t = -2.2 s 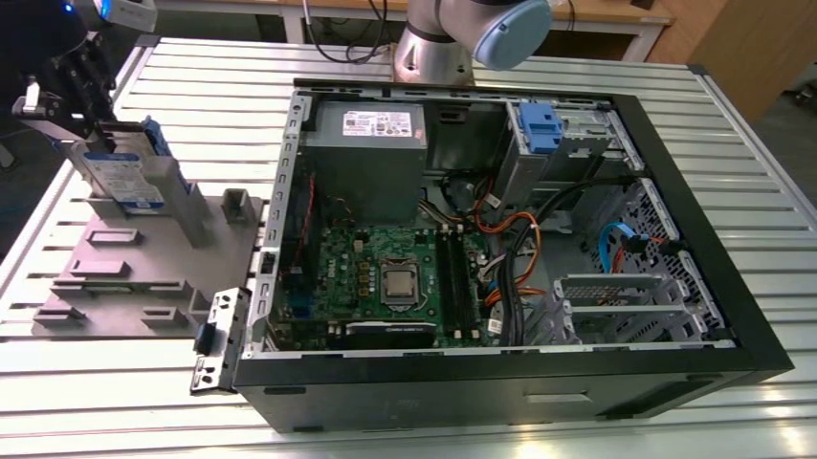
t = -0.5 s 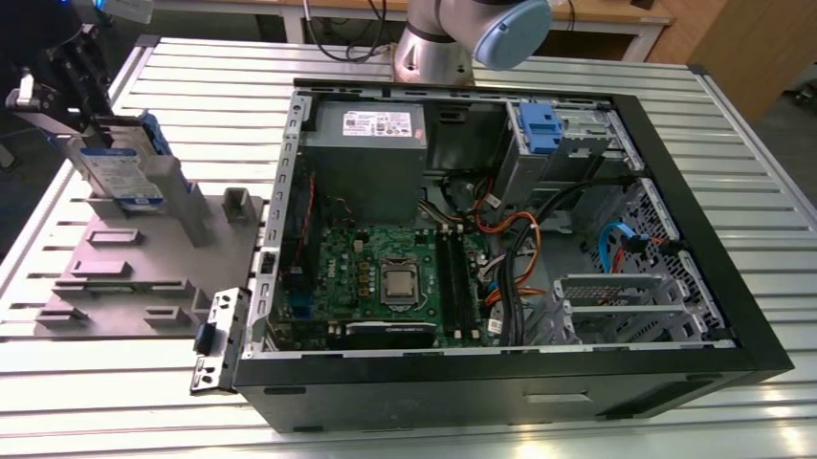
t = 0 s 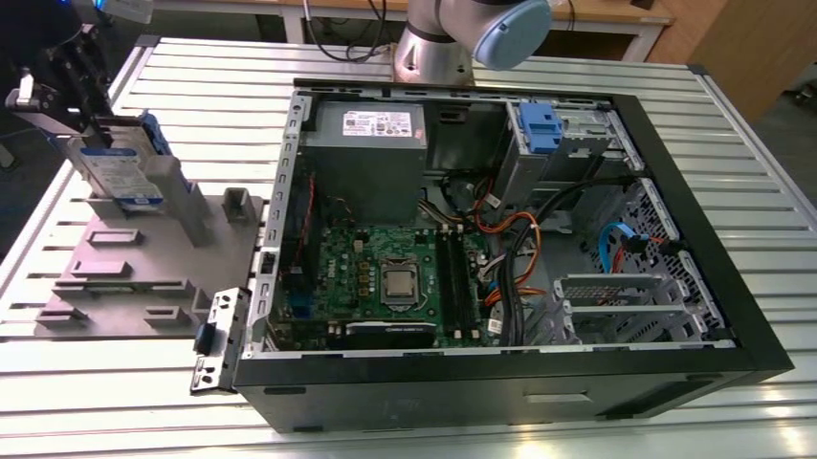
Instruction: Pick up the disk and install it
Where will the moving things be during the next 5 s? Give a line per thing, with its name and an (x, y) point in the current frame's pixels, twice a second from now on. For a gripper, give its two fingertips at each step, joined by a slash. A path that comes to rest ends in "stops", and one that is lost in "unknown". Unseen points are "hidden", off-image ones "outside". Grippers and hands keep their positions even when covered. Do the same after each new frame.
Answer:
hard disk in blue caddy: (123, 163) (123, 163) (122, 161) (120, 158) (119, 157) (118, 156) (117, 155) (116, 153) (113, 148) stops
black robot gripper: (98, 145)/(105, 131) (98, 145)/(105, 131) (97, 143)/(103, 129) (94, 139)/(101, 125) (93, 138)/(100, 124) (92, 137)/(99, 123) (92, 136)/(98, 122) (90, 133)/(96, 119) (86, 127)/(92, 113) stops

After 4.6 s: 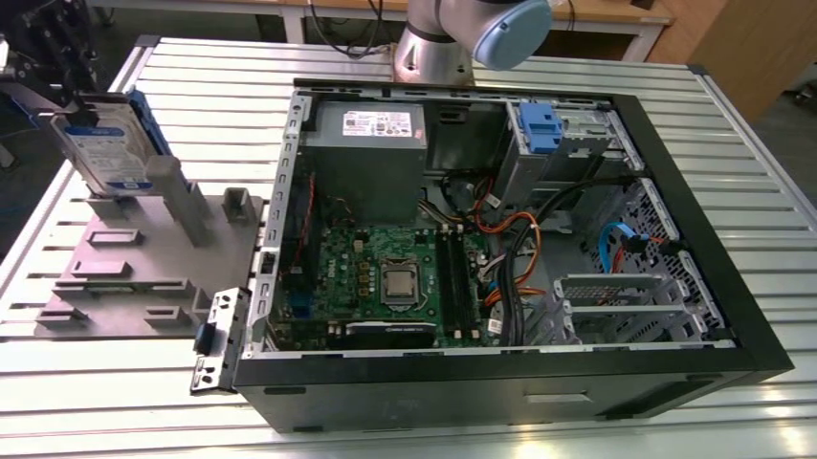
hard disk in blue caddy: (111, 145) (110, 145) (109, 142) (106, 137) (103, 133) (100, 126) (96, 119) (95, 117) (94, 116) (93, 113) (91, 108)
black robot gripper: (83, 124)/(89, 110) (82, 123)/(89, 109) (80, 120)/(87, 106) (77, 114)/(83, 100) (73, 108)/(79, 94) (67, 100)/(74, 86) (61, 92)/(69, 78) (59, 90)/(67, 76) (59, 89)/(66, 75) (57, 87)/(64, 72) (52, 81)/(60, 67)

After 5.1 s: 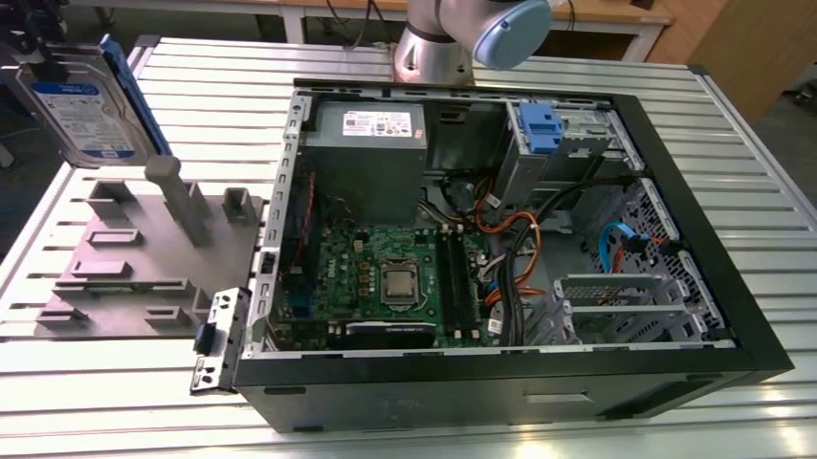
hard disk in blue caddy: (89, 107) (86, 100) (83, 95) (82, 91) (81, 90) (80, 89) (76, 82) (74, 77) stops
black robot gripper: (51, 79)/(59, 65) (45, 71)/(53, 57) (41, 65)/(50, 51) (38, 61)/(47, 47) (38, 60)/(46, 46) (36, 59)/(45, 45) (30, 50)/(39, 37) (26, 44)/(35, 31) stops

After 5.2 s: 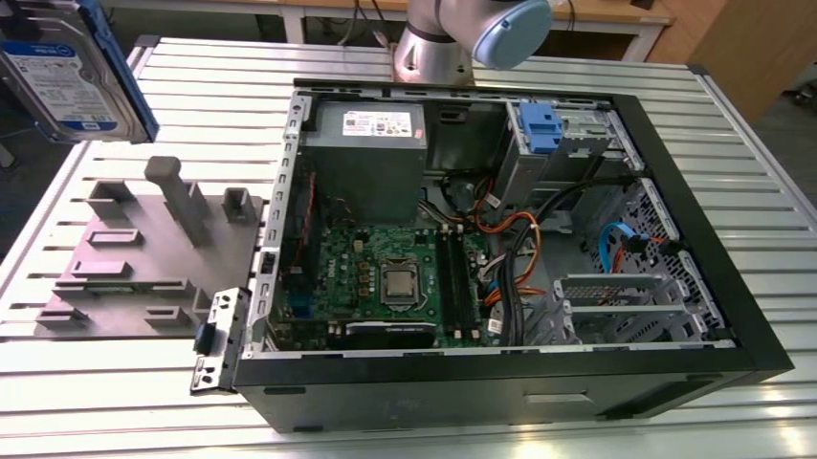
hard disk in blue caddy: (70, 73) (66, 65) (61, 58) (57, 51) (55, 49) (54, 47) (53, 46) (52, 44) stops
black robot gripper: (22, 38)/(31, 26) (16, 28)/(25, 18) (10, 18)/(19, 10) (4, 8)/(13, 2) outside outside outside outside outside outside outside

